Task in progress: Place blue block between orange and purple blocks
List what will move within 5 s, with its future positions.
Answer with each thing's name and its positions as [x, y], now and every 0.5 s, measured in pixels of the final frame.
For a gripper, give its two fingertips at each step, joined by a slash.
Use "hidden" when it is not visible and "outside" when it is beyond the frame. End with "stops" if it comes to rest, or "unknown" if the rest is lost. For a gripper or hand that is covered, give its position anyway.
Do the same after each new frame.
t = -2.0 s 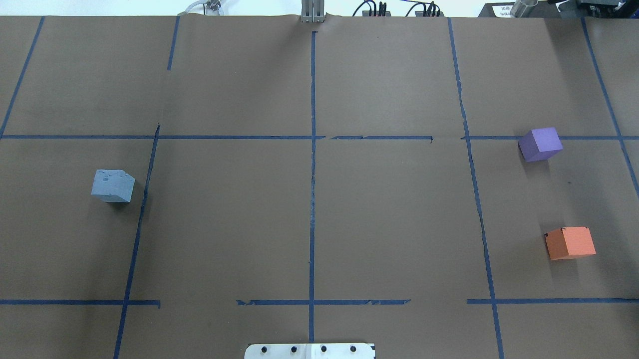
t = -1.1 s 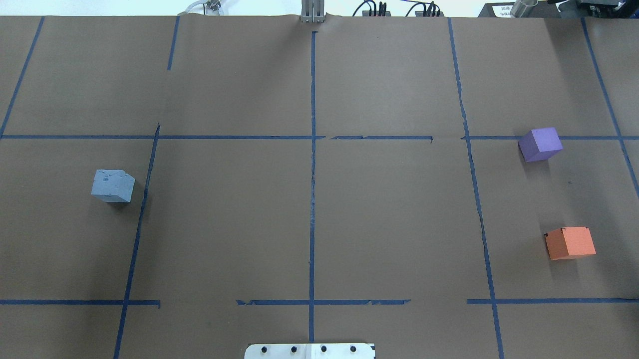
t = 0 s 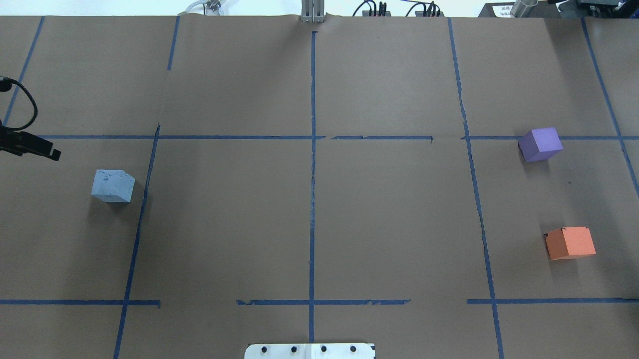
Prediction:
light blue block: [113, 185] [113, 185] [113, 185] [114, 185] [133, 176] [207, 164] [273, 177] [287, 182] [300, 187] [308, 189] [308, 189]
robot's left gripper: [22, 150]/[56, 155] [73, 170]/[108, 169] [96, 187]/[131, 186] [100, 191]/[131, 190] [123, 179]/[144, 179] [206, 167]/[229, 167] [288, 190]/[311, 189] [296, 195]/[323, 194] [273, 163]/[313, 162] [180, 131]/[225, 136] [41, 104]/[85, 117]
robot's right gripper: outside outside outside outside outside outside outside outside outside outside [607, 139]/outside

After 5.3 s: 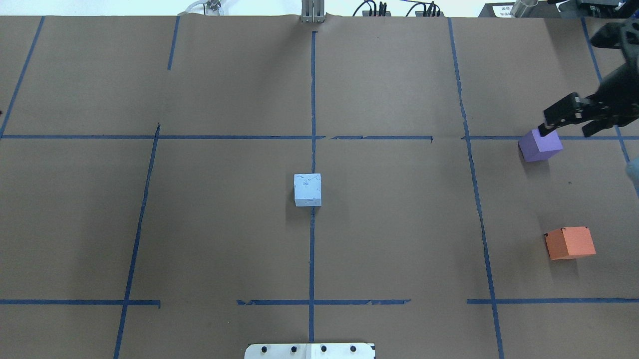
light blue block: [308, 189] [308, 189] [308, 189] [308, 189] [308, 189] [307, 188] [322, 175] [432, 159] [514, 165] [539, 172] [544, 178]
robot's right gripper: [537, 134]/[578, 134] [403, 160]/[445, 162] [314, 174]/[356, 176] [290, 182]/[328, 183] [292, 192]/[329, 192] [295, 192]/[319, 192] [308, 172]/[332, 172] [418, 160]/[442, 158] [519, 174]/[542, 170] [540, 186]/[563, 183] [538, 188]/[568, 185]

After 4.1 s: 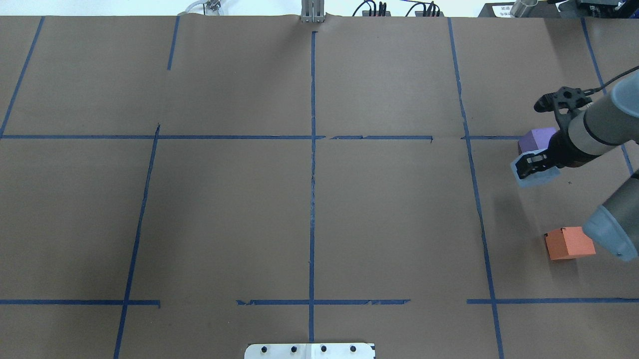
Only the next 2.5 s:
light blue block: [535, 168] [541, 174] [546, 180] stops
robot's right gripper: [531, 181]/[555, 176] [541, 187]/[563, 185] [538, 187]/[572, 184] [587, 170]/[625, 164] outside outside

